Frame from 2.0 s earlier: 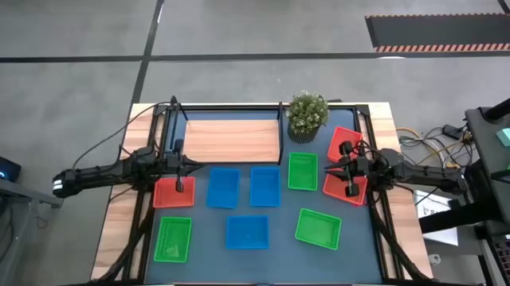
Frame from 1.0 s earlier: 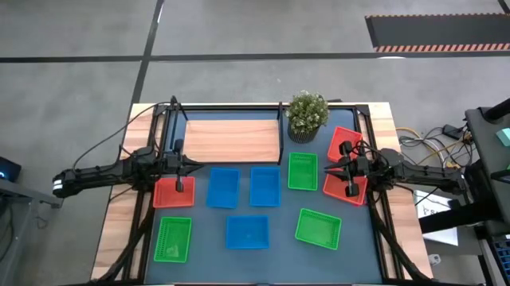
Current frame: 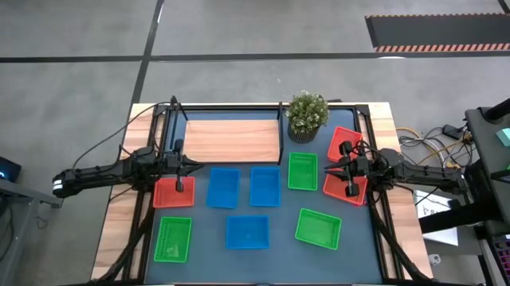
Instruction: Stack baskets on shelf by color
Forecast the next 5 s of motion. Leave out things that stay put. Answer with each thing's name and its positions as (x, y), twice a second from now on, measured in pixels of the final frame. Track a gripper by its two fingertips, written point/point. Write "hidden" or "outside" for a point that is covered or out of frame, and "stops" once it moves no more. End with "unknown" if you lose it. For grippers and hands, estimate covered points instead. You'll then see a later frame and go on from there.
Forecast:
robot's left gripper: (205, 166)/(205, 166) (205, 166)/(205, 166) (205, 166)/(205, 166) (205, 166)/(205, 166) (205, 166)/(205, 166) (204, 161)/(204, 161) (200, 156)/(200, 156) (202, 157)/(202, 157) (199, 154)/(199, 154) stops
robot's right gripper: (322, 173)/(321, 171) (322, 173)/(321, 171) (322, 173)/(321, 171) (322, 173)/(321, 171) (322, 173)/(321, 171) (322, 172)/(322, 171) (325, 165)/(324, 164) (326, 154)/(326, 152) (318, 163)/(318, 161) (287, 174)/(286, 172) (255, 185)/(254, 183)

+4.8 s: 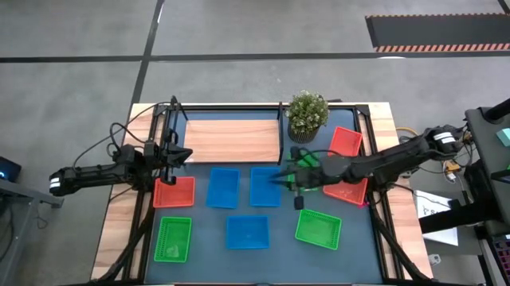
blue plastic basket: (223, 188) (223, 188) (223, 188) (223, 188) (223, 188) (223, 188) (223, 188) (223, 188) (223, 188) (222, 188) (222, 175)
robot's right gripper: (267, 181)/(266, 179) (244, 190)/(243, 189) (237, 195)/(236, 193) (238, 199)/(236, 191) (235, 200)/(233, 190) (224, 205)/(222, 196) (222, 211)/(221, 202) (218, 212)/(218, 204) (216, 209)/(216, 204) (218, 207)/(218, 207) (223, 197)/(223, 197)

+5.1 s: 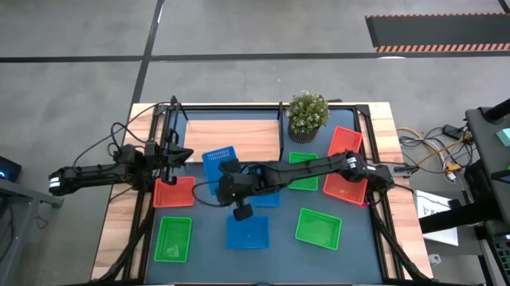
blue plastic basket: (222, 170) (222, 147) (225, 136) (225, 134) (225, 133) (225, 133) (225, 133) (225, 133) (225, 133) (225, 133) (216, 134)
robot's left gripper: (197, 152)/(197, 152) (196, 152)/(196, 152) (197, 152)/(197, 152) (197, 152)/(197, 152) (197, 153)/(197, 153) (182, 146)/(182, 146) (183, 147)/(183, 147) (216, 138)/(216, 138) (235, 135)/(235, 135) (219, 135)/(219, 135) (208, 137)/(208, 137)
robot's right gripper: (223, 189)/(223, 189) (217, 159)/(217, 159) (219, 147)/(219, 147) (219, 149)/(220, 144) (228, 149)/(228, 143) (241, 166)/(241, 165) (261, 178)/(261, 178) (286, 175)/(286, 175) (298, 170)/(298, 170) stops

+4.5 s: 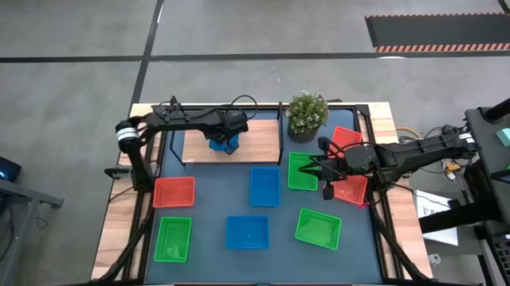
blue plastic basket: (225, 133) (216, 134) (208, 135) (201, 135) stops
robot's left gripper: (219, 135)/(219, 135) (208, 137)/(208, 137) (192, 139)/(192, 139) (215, 134)/(215, 134) (224, 136)/(224, 136) (216, 141)/(216, 141) (237, 154)/(237, 154) (240, 191)/(240, 191) (248, 203)/(248, 203) (198, 204)/(200, 206) (184, 193)/(192, 198)

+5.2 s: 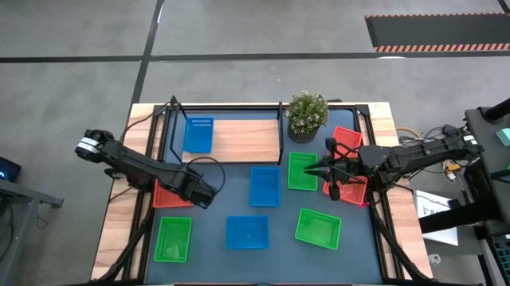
red plastic basket: (174, 192) (174, 192) (176, 188) (220, 179) (234, 149) (234, 134) stops
robot's left gripper: (188, 192)/(196, 196) (189, 191)/(197, 195) (194, 196)/(194, 196) (221, 205)/(221, 205) (235, 162)/(235, 162) (231, 150)/(231, 150) (230, 151)/(230, 151) (227, 152)/(227, 152) (229, 150)/(229, 153) (244, 143)/(244, 147) (277, 169)/(276, 174)

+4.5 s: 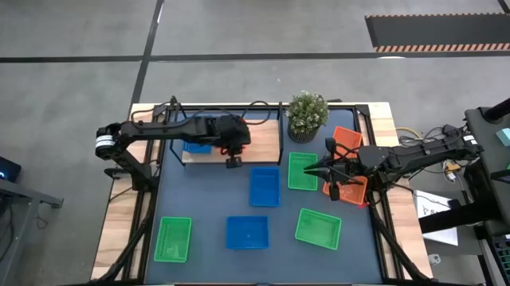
green plastic basket: (303, 172) (303, 172) (303, 172) (303, 172) (303, 172) (302, 174) (304, 175) (286, 189) (270, 170) (257, 142) (258, 129)
robot's left gripper: (244, 143)/(244, 147) (277, 169)/(276, 174) (265, 182)/(264, 187) (240, 167)/(240, 172) (229, 162)/(229, 168) (230, 163)/(230, 168) (229, 162)/(229, 167) (227, 159)/(228, 164) stops
robot's right gripper: (304, 171)/(304, 170) (304, 172)/(304, 170) (298, 180)/(297, 173) (299, 193)/(299, 186) (302, 195)/(302, 188) (301, 194)/(301, 192) (307, 195)/(307, 195) (289, 210)/(289, 210) (265, 185)/(265, 185) (254, 160)/(254, 160) (260, 145)/(260, 145)

